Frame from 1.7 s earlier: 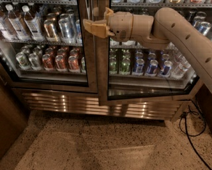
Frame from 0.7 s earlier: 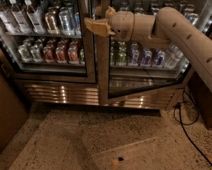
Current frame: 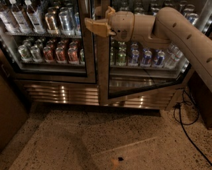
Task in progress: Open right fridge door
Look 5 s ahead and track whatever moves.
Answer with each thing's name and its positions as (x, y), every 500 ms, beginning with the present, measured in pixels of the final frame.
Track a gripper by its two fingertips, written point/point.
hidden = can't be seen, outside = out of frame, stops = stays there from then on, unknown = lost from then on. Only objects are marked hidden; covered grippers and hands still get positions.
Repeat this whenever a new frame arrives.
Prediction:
steel-framed glass fridge door: (150, 47) (150, 47) (150, 47) (150, 48) (151, 48) (151, 49) (151, 49) (151, 50) (152, 50) stops
yellow-fingered robot gripper: (86, 23)/(87, 20) (84, 32)/(94, 13) (88, 38)/(97, 10) (93, 40)/(99, 9) (94, 41)/(107, 6) (105, 45)/(117, 9) (112, 47)/(126, 14) (119, 48)/(134, 20) (120, 41)/(129, 23) (121, 35)/(124, 27) (122, 33)/(124, 28)

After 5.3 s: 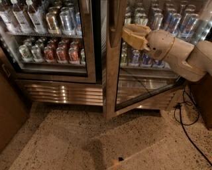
steel-framed glass fridge door: (153, 52) (153, 52) (153, 52) (153, 52) (153, 52) (153, 52) (154, 53) (156, 55) (157, 56) (156, 55) (155, 54)
yellow-fingered robot gripper: (123, 33)/(124, 28) (124, 32)/(125, 26) (123, 30)/(124, 25) (123, 30)/(124, 25) (123, 30)/(124, 25) (130, 29)/(131, 24) (150, 30)/(152, 26) (163, 32)/(164, 28) (163, 33)/(165, 29) (158, 33)/(160, 29) (152, 34)/(154, 30)

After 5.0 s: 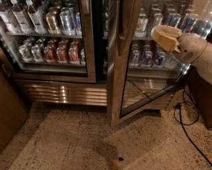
steel-framed glass fridge door: (155, 54) (155, 54) (155, 54) (155, 54) (155, 54) (155, 54) (157, 56) (158, 56) (167, 59) (181, 63) (195, 66)
yellow-fingered robot gripper: (152, 34)/(154, 30) (142, 46)/(144, 43) (135, 57)/(137, 54) (132, 66)/(134, 62) (130, 70)/(132, 67) (127, 81)/(129, 78) (124, 98)/(125, 95) (124, 100)/(125, 96) (123, 104)/(125, 100) (123, 109)/(124, 106) (123, 115)/(124, 112)

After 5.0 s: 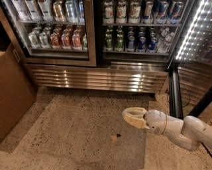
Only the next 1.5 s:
steel-framed glass fridge door: (195, 66) (197, 66) (199, 65) (200, 65)

